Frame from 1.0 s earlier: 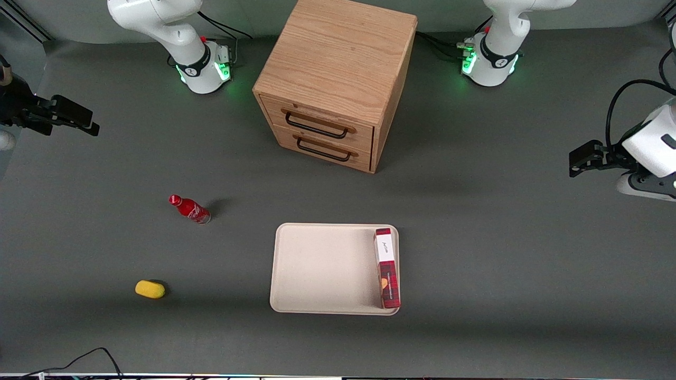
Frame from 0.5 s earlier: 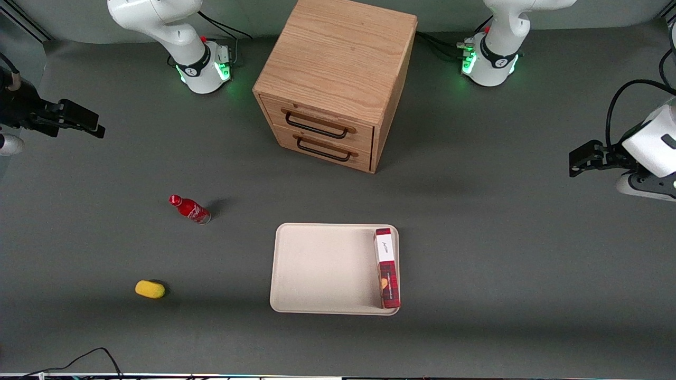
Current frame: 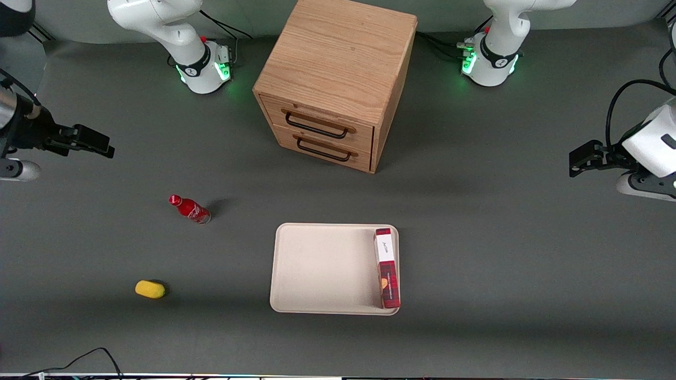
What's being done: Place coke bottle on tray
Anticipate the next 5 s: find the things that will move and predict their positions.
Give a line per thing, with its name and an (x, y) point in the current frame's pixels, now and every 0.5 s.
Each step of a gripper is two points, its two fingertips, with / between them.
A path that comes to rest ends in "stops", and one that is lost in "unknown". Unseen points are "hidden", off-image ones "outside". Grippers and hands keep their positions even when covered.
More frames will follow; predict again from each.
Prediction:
red coke bottle: (191, 210) (191, 210) (191, 210) (191, 210) (191, 210) (191, 210) (191, 210) (190, 210) (185, 208) (136, 171) (139, 173)
gripper: (70, 152)/(112, 154) (108, 187)/(143, 189) (142, 193)/(174, 194) (156, 197)/(187, 196) (162, 196)/(190, 195) (161, 198)/(184, 197) (161, 201)/(183, 200) (168, 204)/(181, 203) (167, 203)/(178, 203) (108, 168)/(122, 169) (91, 158)/(105, 158)

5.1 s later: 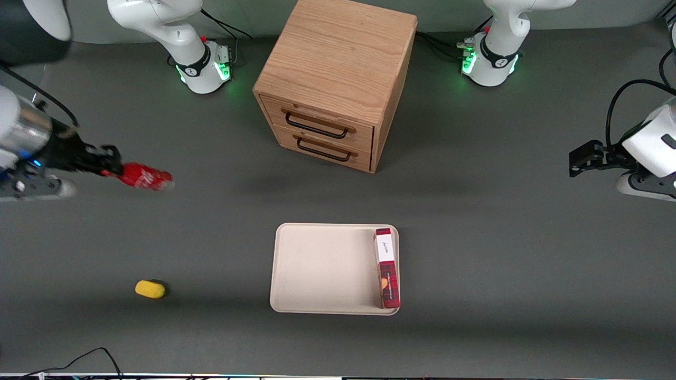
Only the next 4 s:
red coke bottle: (143, 176) (239, 238) (262, 268) (274, 275) (284, 281) stops
gripper: (107, 171)/(121, 171) (216, 237)/(229, 234) (240, 265)/(252, 263) (250, 275)/(261, 273) (266, 279)/(277, 276) (263, 280)/(278, 277) (241, 278)/(275, 270) (170, 239)/(206, 237) (105, 163)/(144, 160)

